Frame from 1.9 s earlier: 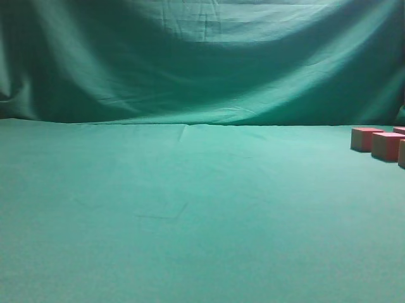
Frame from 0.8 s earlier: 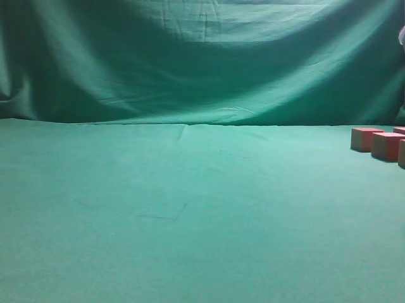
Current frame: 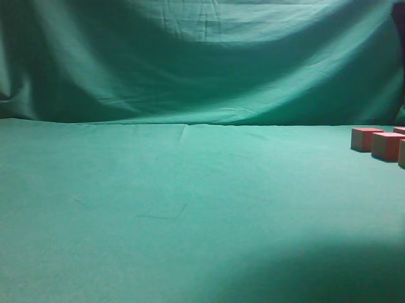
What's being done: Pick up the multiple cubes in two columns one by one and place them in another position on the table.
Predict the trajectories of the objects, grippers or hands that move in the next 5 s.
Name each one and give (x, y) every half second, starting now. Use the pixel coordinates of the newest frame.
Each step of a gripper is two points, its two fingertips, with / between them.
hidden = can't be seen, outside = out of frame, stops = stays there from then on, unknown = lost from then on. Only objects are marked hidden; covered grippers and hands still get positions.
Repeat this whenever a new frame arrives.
pink cube: hidden hidden (252, 98) (250, 110) (246, 131) (247, 137) (248, 140) (250, 143) stops
black robot gripper: outside outside (238, 105)/(261, 100) (236, 117)/(259, 112) (233, 138)/(256, 131) (230, 142)/(259, 134) (227, 143)/(264, 133) (225, 144)/(269, 132) outside outside outside

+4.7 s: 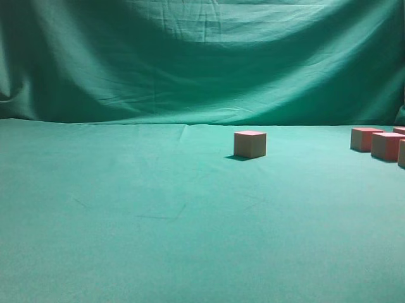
pink cube: hidden hidden hidden hidden hidden hidden hidden (213, 16) (205, 51) (197, 106) (222, 120)
black robot gripper: outside outside outside outside outside outside outside (194, 25)/(223, 20) (189, 60)/(213, 55) (187, 117)/(201, 112) (213, 131)/(226, 125)

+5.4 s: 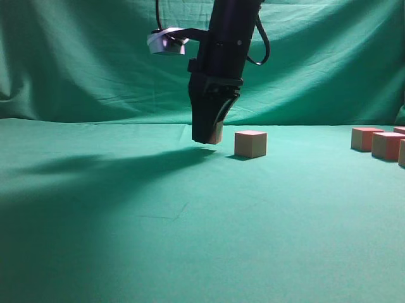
pink cube: (210, 132) (211, 140) stops
black robot gripper: (201, 141)/(214, 136) (202, 149)/(216, 144) (206, 150)/(219, 144) (205, 152)/(218, 146) (198, 155)/(222, 143) (201, 77)/(231, 73) outside outside outside outside outside

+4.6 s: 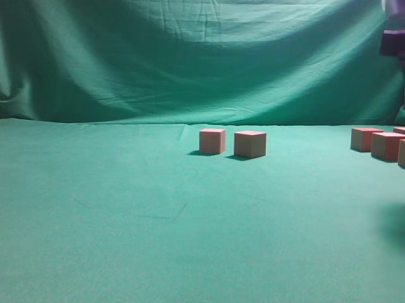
pink cube: hidden hidden (350, 71) (278, 74) (182, 94) (168, 124) (171, 134) (172, 138) stops
black robot gripper: outside outside (325, 81)/(367, 73) (255, 84)/(293, 78) (164, 103)/(195, 100) (154, 131)/(182, 128) (154, 141)/(186, 137) (151, 146)/(189, 140) (145, 127)/(185, 122) outside outside

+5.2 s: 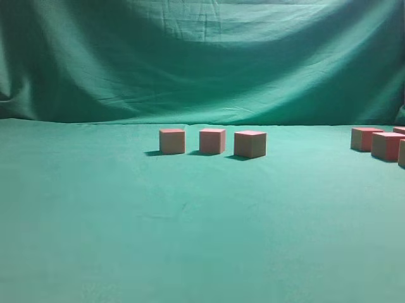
pink cube: hidden hidden hidden hidden hidden hidden hidden hidden (394, 1) (253, 35) (135, 68)

